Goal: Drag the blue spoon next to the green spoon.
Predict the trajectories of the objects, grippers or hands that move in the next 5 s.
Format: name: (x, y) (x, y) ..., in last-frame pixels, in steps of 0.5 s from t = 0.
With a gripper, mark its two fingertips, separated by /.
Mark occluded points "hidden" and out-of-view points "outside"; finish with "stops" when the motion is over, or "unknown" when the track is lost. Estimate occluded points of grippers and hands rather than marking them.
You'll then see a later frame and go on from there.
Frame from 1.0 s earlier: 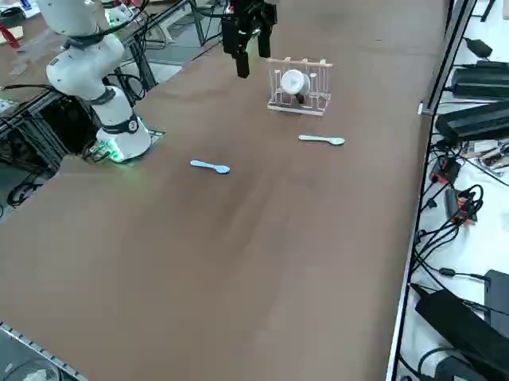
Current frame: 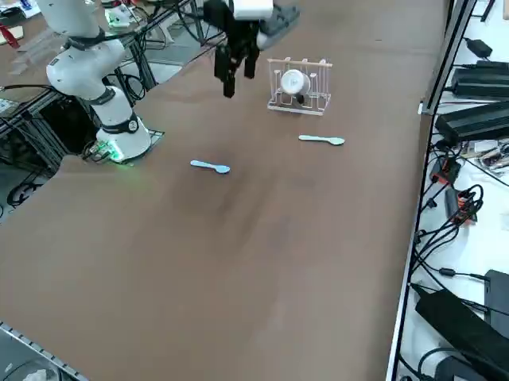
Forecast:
blue spoon: (211, 167) (211, 167) (211, 167) (211, 167) (211, 167) (211, 167) (212, 167) (212, 167) (217, 166) (228, 162) (256, 150)
gripper: (229, 95)/(250, 77) (232, 136)/(249, 118) (218, 159)/(233, 142) (209, 172)/(223, 155) (208, 176)/(221, 159) (209, 176)/(219, 163) (212, 174)/(218, 166) (214, 172)/(217, 168) (215, 170)/(217, 168) (228, 167)/(230, 164) (256, 155)/(258, 152)

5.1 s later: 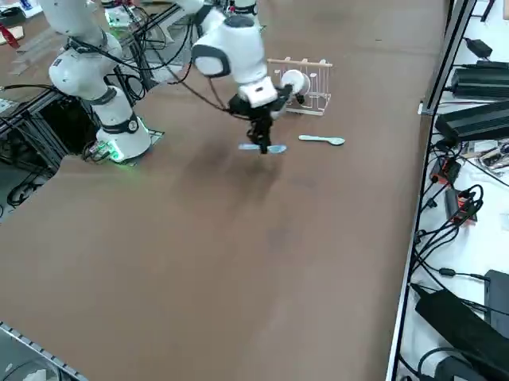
blue spoon: (263, 148) (292, 147) (314, 147) (315, 151) (316, 155) stops
gripper: (265, 152)/(266, 149) (301, 145)/(302, 142) (320, 153)/(321, 150) (318, 159)/(319, 156) (319, 158)/(320, 155) (318, 161)/(321, 152) (328, 156)/(335, 138) (324, 116)/(336, 96) (247, 68)/(271, 49) (223, 76)/(246, 58) (229, 70)/(250, 52)

